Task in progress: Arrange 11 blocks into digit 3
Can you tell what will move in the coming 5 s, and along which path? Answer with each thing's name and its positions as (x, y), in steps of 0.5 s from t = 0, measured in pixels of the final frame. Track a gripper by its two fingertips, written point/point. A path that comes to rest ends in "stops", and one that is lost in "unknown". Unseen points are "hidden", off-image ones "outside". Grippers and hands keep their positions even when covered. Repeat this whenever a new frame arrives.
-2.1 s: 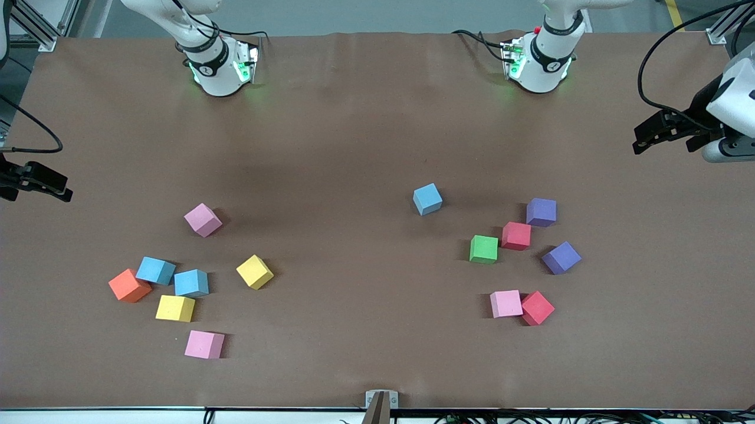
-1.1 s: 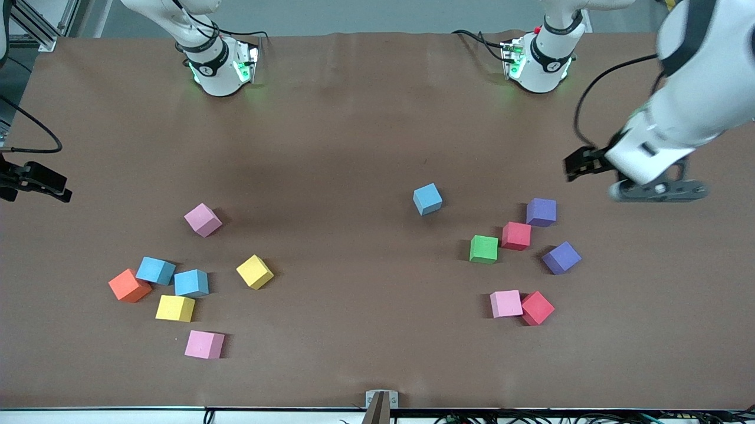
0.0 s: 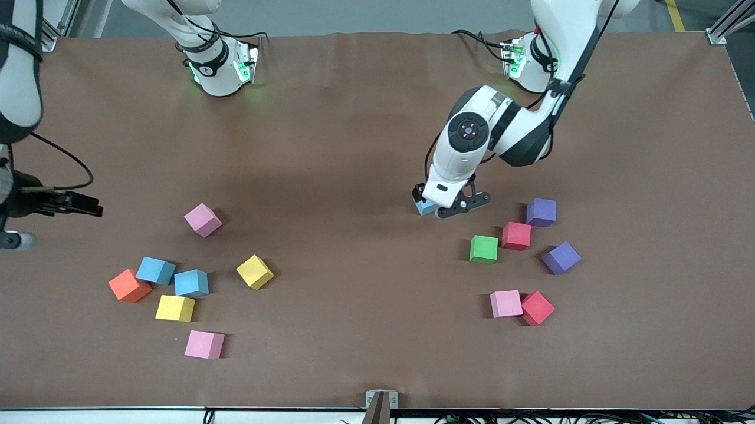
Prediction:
light blue cube: (427, 198) (427, 198) (427, 198) (399, 171) (384, 157) (379, 153) stops
robot's left gripper: (424, 200)/(455, 189) (415, 204)/(442, 191) (416, 202)/(432, 194) (384, 171)/(402, 168) (374, 155)/(391, 154) (370, 153)/(387, 152) (368, 153)/(389, 152) (355, 155)/(385, 151) (406, 201)/(438, 191) (475, 240)/(508, 233) (481, 255)/(514, 252)
robot's right gripper: (55, 211)/(99, 212) (91, 221)/(131, 216) (135, 223)/(169, 217) (162, 223)/(193, 215) (178, 225)/(208, 215) (180, 225)/(210, 214) (181, 224)/(210, 212) (186, 222)/(214, 210) (191, 221)/(215, 211) (199, 220)/(215, 214) (207, 209)/(223, 212)

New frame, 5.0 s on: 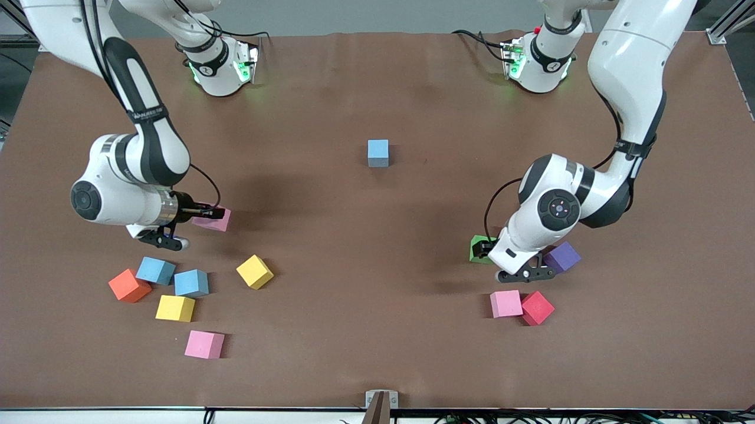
pink cube: (215, 218) (228, 186) (237, 179) (285, 165) (309, 161) (307, 156) (310, 159) (328, 161) (340, 158) (346, 155) (350, 156)
green cube: (484, 249) (484, 249) (478, 246) (450, 220) (429, 179) (423, 169) (414, 161) (405, 152) stops
robot's left gripper: (481, 255)/(514, 253) (471, 254)/(501, 252) (470, 252)/(491, 250) (441, 222)/(459, 215) (426, 186)/(437, 171) (424, 179)/(425, 161) (415, 170)/(412, 152) (406, 160)/(403, 143) stops
robot's right gripper: (208, 208)/(224, 212) (222, 174)/(238, 184) (233, 167)/(245, 182) (289, 155)/(297, 172) (316, 152)/(319, 169) (312, 149)/(314, 166) (314, 152)/(315, 169) (334, 153)/(334, 170) (349, 150)/(348, 166) (354, 148)/(353, 164) (360, 150)/(359, 166)

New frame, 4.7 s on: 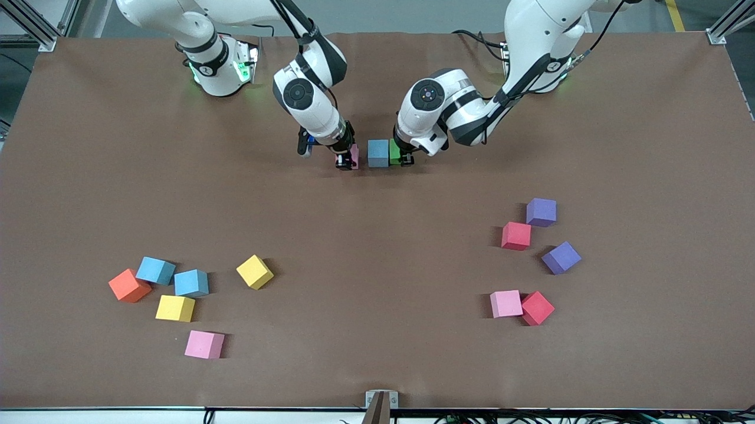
robot's left gripper: (401, 160)/(399, 143) (402, 164)/(400, 147) (401, 163)/(399, 146) (399, 162)/(397, 145) (399, 163)/(396, 141) (399, 165)/(395, 138) (399, 163)/(396, 136) (399, 164)/(395, 136) (401, 180)/(398, 149) (422, 215)/(425, 181) (459, 258)/(472, 226)

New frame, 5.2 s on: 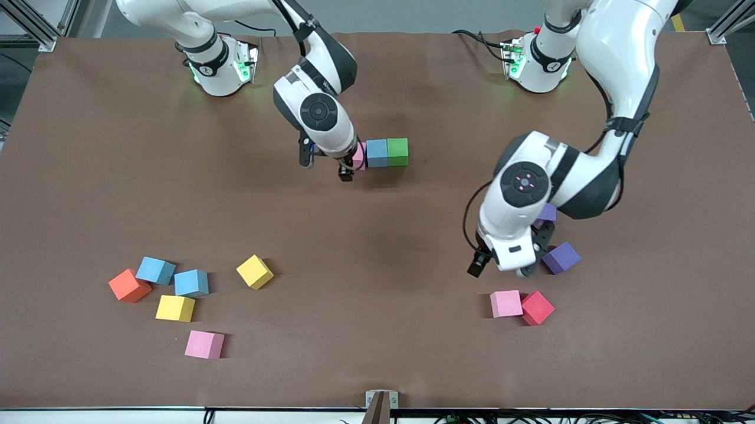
red cube: hidden (516, 236) (516, 236) (516, 236) (516, 236) (516, 236) (516, 236) (516, 236) (514, 237) (496, 237) (431, 204)
robot's left gripper: (474, 267)/(490, 236) (512, 289)/(538, 264) (525, 294)/(561, 285) (523, 284)/(562, 281) (505, 247)/(541, 247) (503, 236)/(537, 239) (505, 234)/(538, 238) (504, 232)/(535, 236) (505, 234)/(524, 236) (488, 234)/(507, 234) (418, 206)/(437, 205)
robot's right gripper: (351, 141)/(351, 172) (317, 178)/(321, 209) (247, 219)/(267, 246) (166, 249)/(200, 260) (178, 269)/(212, 273) (217, 271)/(252, 265) (222, 283)/(254, 266) (235, 283)/(263, 262) (237, 286)/(264, 265) (239, 286)/(266, 265) (244, 282)/(265, 265)

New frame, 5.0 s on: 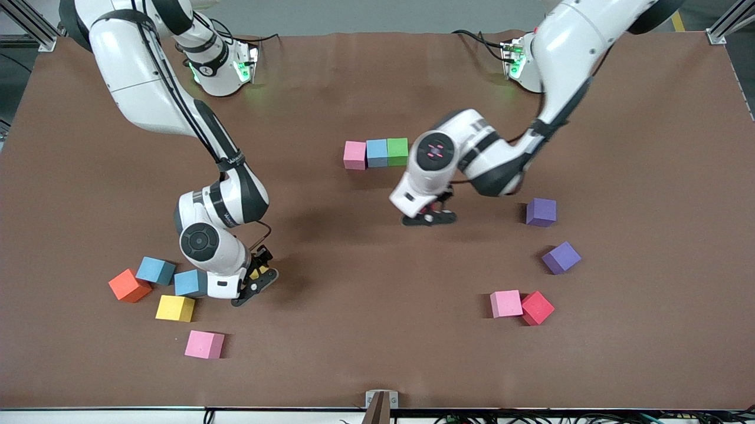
red cube: (428, 203) (383, 187) (357, 176) stops
yellow cube: (255, 272) (253, 272) (253, 274) (253, 276) (252, 277) (251, 278) (250, 278) (253, 276) (300, 259) (337, 239) (349, 223)
robot's left gripper: (414, 204)/(433, 203) (359, 182)/(377, 180) (345, 177)/(362, 177) (346, 176)/(363, 175) (346, 175)/(363, 174) (345, 175)/(364, 174) (338, 176)/(368, 175) (344, 174)/(378, 171) (434, 234)/(470, 223) (502, 275)/(538, 265) (545, 288)/(576, 274)
robot's right gripper: (244, 282)/(265, 265) (247, 280)/(262, 268) (244, 279)/(261, 270) (244, 280)/(261, 272) (242, 281)/(261, 274) (239, 282)/(257, 276) (239, 282)/(258, 276) (241, 280)/(259, 274) (289, 262)/(307, 256) (337, 232)/(355, 228) (340, 217)/(358, 215)

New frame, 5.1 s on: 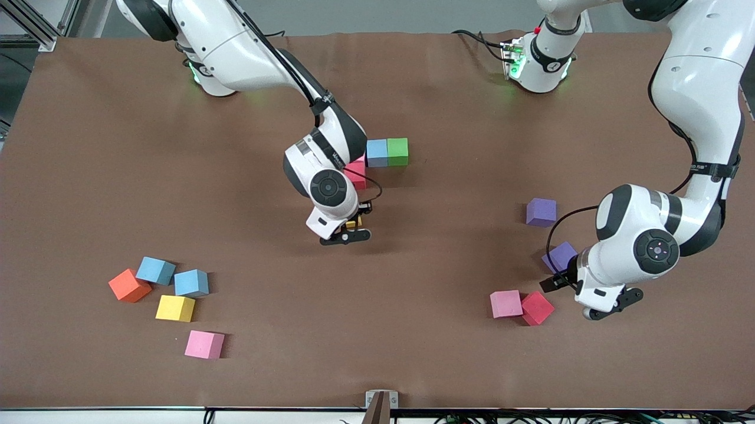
yellow cube: (352, 220) (355, 212) (355, 208) (356, 206) (357, 204) (357, 201) stops
purple cube: (562, 258) (562, 258) (561, 258) (557, 260) (536, 263) (504, 249) (472, 235) (450, 230) (435, 221) (418, 210) (413, 205)
robot's left gripper: (546, 285)/(576, 271) (556, 271)/(583, 255) (557, 269)/(583, 253) (554, 264)/(570, 255) (531, 269)/(546, 259) (499, 255)/(510, 240) (472, 243)/(481, 227) (447, 238)/(452, 220) (435, 230)/(439, 212) (419, 218)/(419, 200) (412, 210)/(411, 193)
robot's right gripper: (340, 215)/(358, 213) (347, 207)/(365, 205) (348, 206)/(365, 205) (348, 206)/(365, 204) (348, 205)/(365, 203) (349, 199)/(366, 198) (349, 197)/(367, 196) (348, 195)/(366, 193) (348, 194)/(365, 193) (348, 194)/(365, 192) (339, 191)/(366, 190)

